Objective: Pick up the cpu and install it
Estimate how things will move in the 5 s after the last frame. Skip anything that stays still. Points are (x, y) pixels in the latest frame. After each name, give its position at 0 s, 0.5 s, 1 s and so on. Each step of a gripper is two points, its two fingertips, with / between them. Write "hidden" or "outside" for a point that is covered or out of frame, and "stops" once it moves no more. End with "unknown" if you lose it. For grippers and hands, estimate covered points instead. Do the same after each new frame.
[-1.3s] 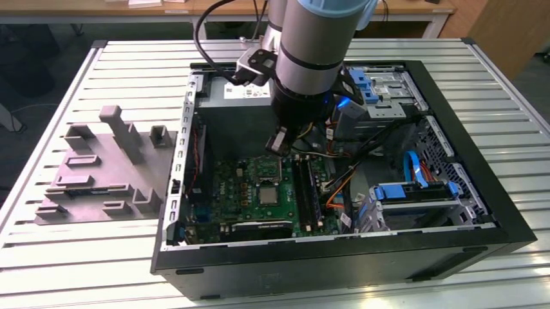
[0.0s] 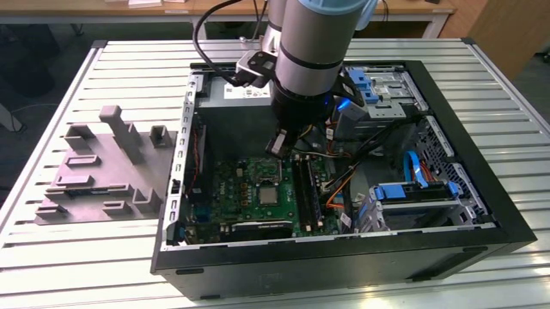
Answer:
metal CPU socket load plate: (267, 172) (267, 174) (267, 177) (268, 182) (268, 187) (268, 192) stops
gripper: (285, 160)/(285, 160) (286, 163)/(285, 163) (285, 165)/(285, 165) (286, 167)/(285, 167) (286, 169)/(285, 169) (285, 170)/(285, 171) (284, 172)/(284, 173) (284, 173)/(284, 173) (284, 173)/(284, 173) (284, 172)/(284, 173) (284, 166)/(283, 167)

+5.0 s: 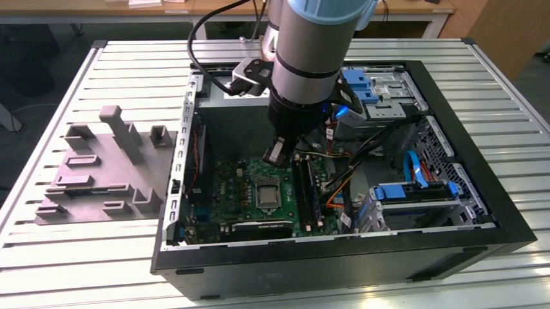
gripper: (284, 166)/(283, 167) (287, 165)/(287, 166) (292, 163)/(292, 164) (294, 162)/(294, 162) (295, 160)/(295, 160) (295, 158)/(295, 158) (295, 157)/(295, 157) stops

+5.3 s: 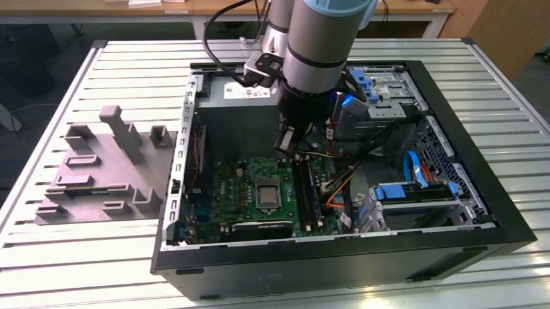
gripper: (291, 156)/(290, 157) (290, 159)/(290, 159) (290, 162)/(290, 162) (290, 163)/(290, 164) (290, 164)/(290, 165) (290, 165)/(290, 165) (290, 165)/(290, 165) (290, 166)/(290, 166) (290, 168)/(290, 168) (290, 170)/(290, 170) (290, 173)/(290, 173)

